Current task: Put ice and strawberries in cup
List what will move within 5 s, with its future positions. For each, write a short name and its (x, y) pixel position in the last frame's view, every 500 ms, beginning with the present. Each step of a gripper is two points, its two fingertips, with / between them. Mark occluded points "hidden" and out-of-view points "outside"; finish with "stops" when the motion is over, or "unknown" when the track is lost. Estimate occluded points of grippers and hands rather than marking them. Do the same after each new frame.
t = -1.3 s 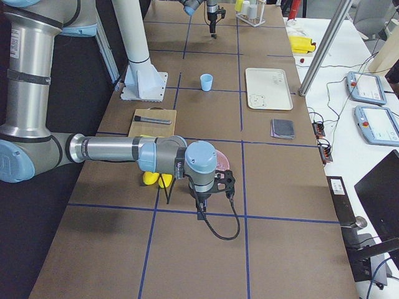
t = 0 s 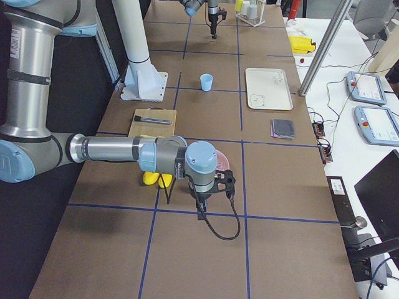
small red strawberry: (214, 37) (214, 37) (215, 33) (215, 27) (212, 31) (207, 39) (207, 58) (206, 71) (206, 73) hidden hidden
robot's left gripper: (216, 33)/(215, 38) (216, 34)/(215, 37) (217, 32)/(216, 34) (216, 25)/(216, 27) (217, 22)/(217, 24) (208, 37)/(208, 39) (205, 57)/(205, 60) (207, 70)/(208, 72) (207, 71)/(207, 73) (206, 69)/(207, 74) (205, 66)/(207, 74)

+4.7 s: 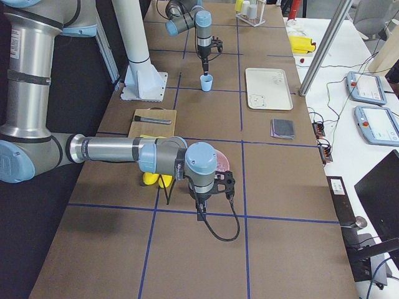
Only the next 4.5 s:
robot's left gripper: (206, 67)/(207, 74) (206, 61)/(207, 69) (218, 38)/(215, 46) (227, 11)/(223, 17) outside outside stops

